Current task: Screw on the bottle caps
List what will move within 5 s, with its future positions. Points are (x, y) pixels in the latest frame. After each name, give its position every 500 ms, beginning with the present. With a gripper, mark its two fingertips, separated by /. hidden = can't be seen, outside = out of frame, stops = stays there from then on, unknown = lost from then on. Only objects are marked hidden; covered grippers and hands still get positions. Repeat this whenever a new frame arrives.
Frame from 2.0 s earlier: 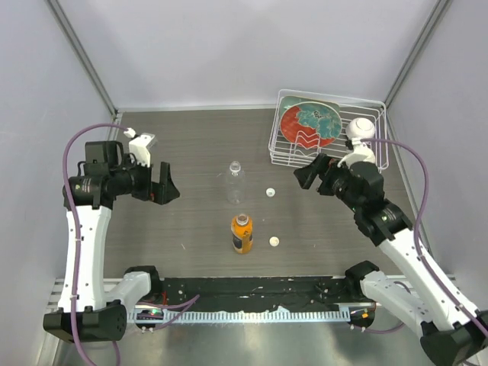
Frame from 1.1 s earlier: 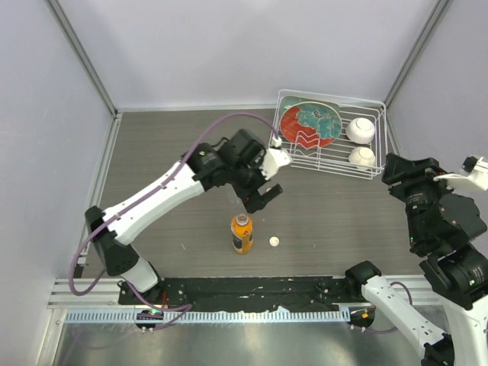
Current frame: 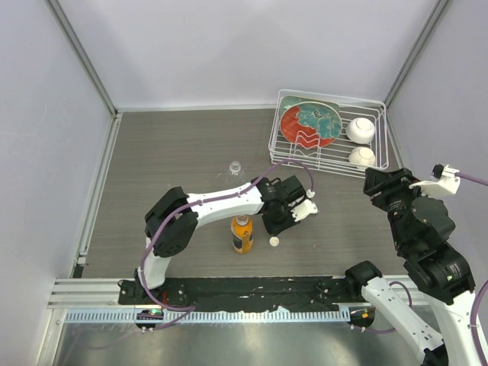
white bottle cap: (274, 242) (274, 242) (276, 234) (278, 227) hidden (271, 166) (276, 157) (276, 158) (275, 159) stops
robot's left gripper: (275, 233)/(276, 236) (275, 236)/(276, 239) (274, 239)/(274, 240) (278, 225)/(278, 225) (263, 170)/(263, 170) (268, 165)/(268, 165) (274, 152)/(274, 152) (273, 155)/(273, 155) (273, 155)/(273, 155) stops
robot's right gripper: (368, 168)/(380, 175) (365, 169)/(377, 175) (364, 169)/(374, 175) (359, 169)/(365, 172) (317, 152)/(324, 160) (282, 144)/(278, 156) (279, 143)/(272, 153) (277, 145)/(272, 153) (276, 146)/(271, 153) (274, 147)/(269, 155) (271, 149)/(267, 156)

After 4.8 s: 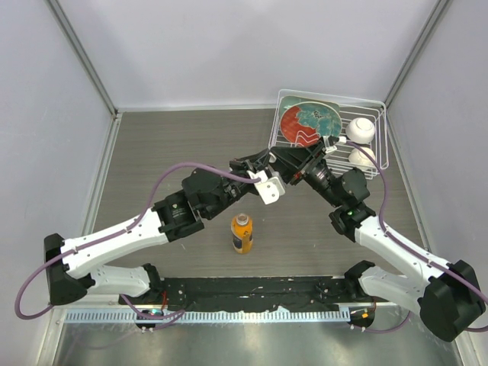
orange juice bottle: (242, 234) (242, 234) (242, 234) (242, 234) (242, 234) (242, 234) (245, 236) (252, 234) (250, 238) (244, 242) (241, 244)
robot's left gripper: (270, 153)/(270, 153) (269, 155)/(269, 155) (265, 148)/(271, 160) (235, 129)/(253, 165) (227, 217)/(235, 246) (237, 213)/(247, 239) (245, 215)/(252, 234) (259, 212)/(263, 225) (270, 228)/(273, 241) (269, 235)/(272, 247) (268, 228)/(272, 254)
robot's right gripper: (272, 149)/(267, 156) (269, 152)/(266, 157) (270, 154)/(267, 159) (279, 157)/(282, 160) (300, 156)/(305, 158) (309, 159)/(314, 161) (314, 160)/(320, 162) (314, 164)/(320, 165) (340, 161)/(347, 163) stops

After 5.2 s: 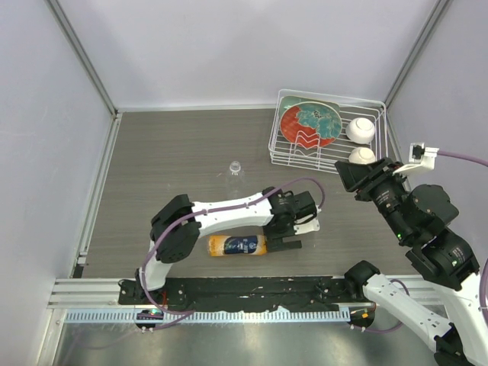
orange juice bottle: (240, 245) (240, 245) (240, 245) (240, 245) (241, 244) (242, 244) (237, 220) (239, 199) (253, 197) stops
white bottle cap: hidden hidden hidden hidden hidden hidden hidden hidden (281, 149) (279, 153) (275, 161)
robot's left gripper: (266, 222)/(270, 248) (232, 216)/(235, 247) (224, 225)/(226, 253) (217, 230)/(218, 258) (219, 232)/(219, 259) (220, 237)/(219, 254) (224, 186)/(230, 210) (235, 211)/(243, 232) (254, 206)/(261, 226) stops
robot's right gripper: (337, 162)/(344, 164) (336, 163)/(343, 164) (332, 163)/(339, 164) (330, 160)/(337, 162) (329, 160)/(336, 161) (328, 160)/(335, 161) (318, 148)/(326, 148) (296, 136)/(303, 132) (278, 148)/(283, 141) (277, 152)/(279, 144) (272, 160)/(274, 152)

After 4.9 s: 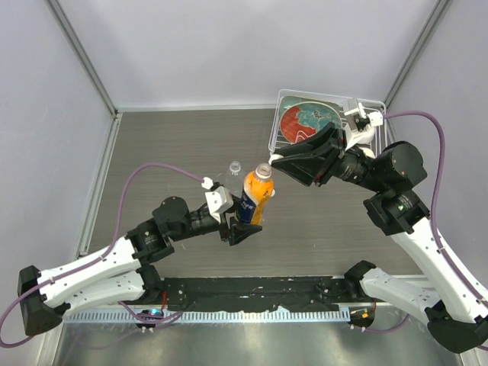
orange juice bottle: (255, 197) (256, 197) (256, 197) (256, 196) (255, 194) (253, 189) (252, 187) (250, 187) (249, 186) (243, 177) (241, 175)
white bottle cap: (276, 161) (270, 164) (266, 166) (265, 167) (264, 164) (260, 158) (259, 157) (256, 159) (254, 159) (247, 153) (247, 153)
robot's left gripper: (255, 207)/(262, 226) (256, 205)/(263, 224) (256, 205)/(263, 225) (255, 208)/(262, 227) (253, 203)/(261, 220) (252, 199)/(261, 216) (251, 197)/(260, 213) (249, 196)/(258, 212) (249, 195)/(258, 211) (244, 182)/(256, 196) (238, 180)/(250, 193)
robot's right gripper: (273, 160)/(275, 151) (264, 164)/(265, 155) (264, 164)/(265, 156) (261, 167)/(263, 159) (260, 161)/(263, 153) (256, 158)/(259, 149) (254, 157)/(258, 149) (251, 160)/(255, 151) (249, 160)/(253, 151) (240, 156)/(246, 148) (240, 156)/(248, 149)

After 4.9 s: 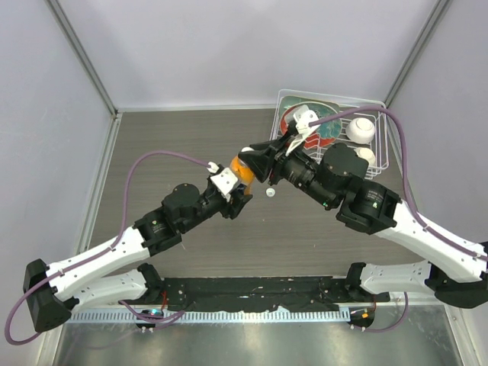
orange juice bottle: (242, 175) (238, 173) (234, 172) (235, 176) (236, 189) (238, 220) (238, 233) (237, 231) (238, 226) (240, 215) (239, 197)
white bottle cap: (247, 153) (244, 150) (236, 146) (233, 150) (233, 165) (238, 200) (238, 215) (238, 212) (240, 206) (242, 193) (239, 172)
robot's left gripper: (239, 179)/(251, 192) (235, 179)/(248, 191) (234, 180)/(247, 192) (237, 184)/(249, 196) (244, 194)/(252, 210) (252, 228)/(249, 248) (252, 237)/(246, 257) (252, 236)/(247, 256) (252, 231)/(248, 251) (251, 221)/(250, 241) (247, 203)/(251, 220)
robot's right gripper: (239, 155)/(248, 149) (236, 152)/(245, 147) (227, 155)/(239, 148) (226, 167)/(241, 155) (252, 203)/(264, 171) (250, 220)/(252, 180) (237, 228)/(233, 191) (235, 218)/(230, 193) (235, 211)/(232, 198) (235, 200)/(234, 188) (229, 177)/(231, 166)

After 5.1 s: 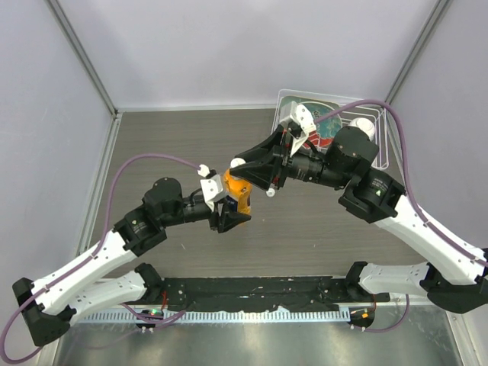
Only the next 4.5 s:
orange juice bottle: (238, 191) (234, 179) (229, 169) (226, 171) (228, 180) (236, 206) (236, 232) (236, 234) (237, 228) (239, 226)
white bottle cap: (238, 165) (236, 152) (233, 144) hidden (227, 160) (234, 186) (235, 211) (233, 214) (235, 209) (238, 206)
robot's left gripper: (246, 199)/(251, 216) (238, 186)/(247, 201) (229, 179)/(241, 191) (226, 179)/(238, 191) (232, 186)/(242, 200) (250, 212)/(251, 232) (252, 240)/(245, 259) (252, 241)/(244, 260) (253, 235)/(247, 254) (254, 231)/(249, 250)
robot's right gripper: (228, 171)/(231, 161) (227, 157)/(234, 150) (222, 148)/(233, 144) (214, 152)/(230, 145) (222, 180)/(245, 158) (258, 203)/(270, 167) (231, 222)/(227, 182) (228, 216)/(221, 189) (235, 224)/(226, 197) (238, 224)/(228, 199)

